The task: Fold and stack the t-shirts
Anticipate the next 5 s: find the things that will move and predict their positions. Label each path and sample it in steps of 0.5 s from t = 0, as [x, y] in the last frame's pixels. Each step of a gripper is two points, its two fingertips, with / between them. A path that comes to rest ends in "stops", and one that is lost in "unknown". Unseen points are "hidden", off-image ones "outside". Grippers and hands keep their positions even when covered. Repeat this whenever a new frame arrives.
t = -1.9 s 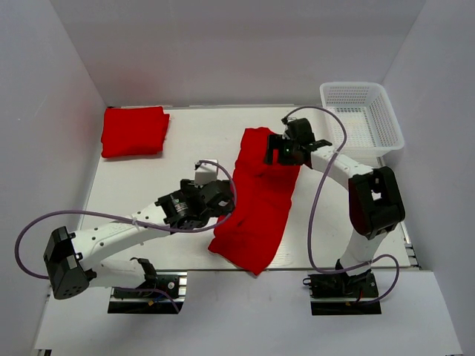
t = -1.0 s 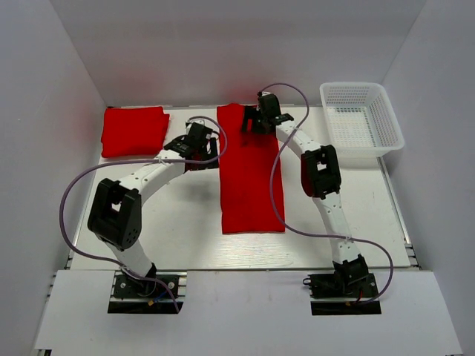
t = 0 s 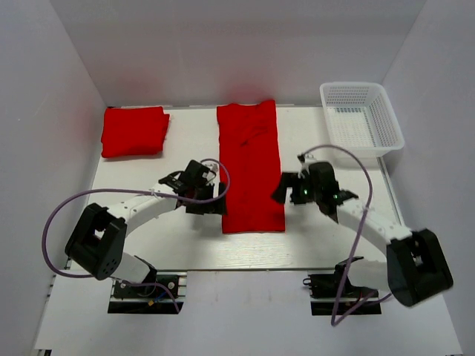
red t-shirt: [250, 168] [250, 168] [250, 168] [250, 168] [250, 160] [249, 149] [249, 146] stops
robot's left gripper: [205, 213]/[226, 213] [214, 224]/[234, 226] [225, 228]/[231, 229] [228, 231]/[228, 231] [238, 196]/[238, 196] [228, 165]/[228, 165] [224, 153]/[224, 153] [224, 148]/[224, 148] [221, 143]/[230, 141] [201, 136]/[220, 131] [211, 179]/[230, 178]
robot's right gripper: [271, 195]/[289, 195] [271, 220]/[288, 220] [275, 226]/[284, 226] [280, 226]/[280, 226] [276, 202]/[276, 202] [275, 162]/[275, 162] [277, 146]/[277, 146] [277, 146]/[277, 146] [273, 141]/[277, 142] [271, 131]/[286, 133] [272, 174]/[288, 177]

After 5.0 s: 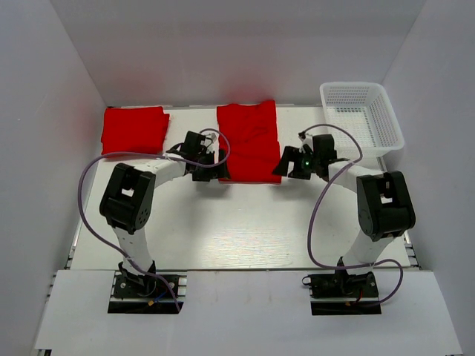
red t-shirt: [249, 143] [249, 144] [251, 147] [252, 178] [246, 188] [246, 185] [244, 181] [242, 176] [241, 174] [244, 171] [244, 171]
robot's left gripper: [210, 179]/[229, 178] [215, 179]/[231, 178] [227, 182]/[227, 182] [221, 215]/[221, 215] [218, 209]/[218, 209] [212, 180]/[212, 180] [210, 164]/[210, 164] [209, 155]/[209, 155] [211, 152]/[211, 152] [201, 147]/[222, 141] [203, 155]/[223, 156]
robot's right gripper: [272, 172]/[288, 175] [269, 176]/[283, 179] [276, 185]/[276, 185] [287, 214]/[287, 214] [290, 214]/[290, 214] [286, 180]/[286, 180] [281, 163]/[281, 163] [277, 157]/[277, 157] [276, 154]/[276, 154] [271, 144]/[284, 149] [274, 146]/[290, 152]

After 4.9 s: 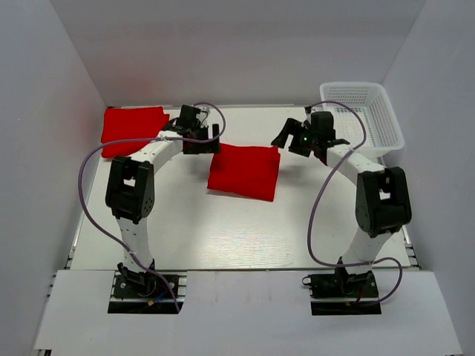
red t-shirt: [244, 171] [244, 171] [246, 171] [243, 170] [227, 157] [207, 130] [183, 115] [160, 114] [143, 120] [136, 127] [134, 130]
robot's left gripper: [200, 153]/[221, 152] [210, 165]/[227, 167] [220, 169]/[230, 172] [225, 167]/[225, 167] [207, 146]/[207, 146] [195, 112]/[195, 112] [169, 91]/[169, 91] [147, 94]/[147, 94] [123, 105]/[123, 105] [100, 109]/[124, 113] [113, 109]/[137, 109]
robot's right gripper: [273, 143]/[289, 149] [281, 161]/[299, 165] [291, 169]/[311, 173] [297, 176]/[318, 180] [301, 177]/[322, 180] [303, 180]/[325, 184] [304, 180]/[326, 185] [298, 180]/[319, 184] [296, 175]/[317, 180] [292, 173]/[312, 177] [293, 171]/[313, 175]

